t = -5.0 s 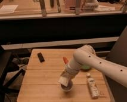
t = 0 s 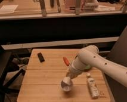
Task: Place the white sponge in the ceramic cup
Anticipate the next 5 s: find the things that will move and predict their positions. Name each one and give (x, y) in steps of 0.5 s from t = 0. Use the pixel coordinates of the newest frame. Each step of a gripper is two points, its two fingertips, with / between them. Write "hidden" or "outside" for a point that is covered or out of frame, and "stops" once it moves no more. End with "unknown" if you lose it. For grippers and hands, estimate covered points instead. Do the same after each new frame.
robot's right gripper: (71, 79)/(67, 77) (71, 79)/(67, 77) (71, 78)/(68, 77) (71, 78)/(68, 77) (71, 78)/(68, 77) (71, 78)/(69, 77) stops

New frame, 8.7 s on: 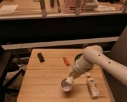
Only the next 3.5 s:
white sponge: (70, 79) (70, 79) (69, 80) (69, 81) (67, 84) (67, 85) stops
robot's right gripper: (72, 78)/(71, 77) (72, 78)/(71, 77) (71, 78)/(70, 78) (70, 80)/(69, 80) (72, 84)/(63, 81) (75, 86)/(60, 81) (75, 84)/(60, 79) (75, 83)/(60, 78)

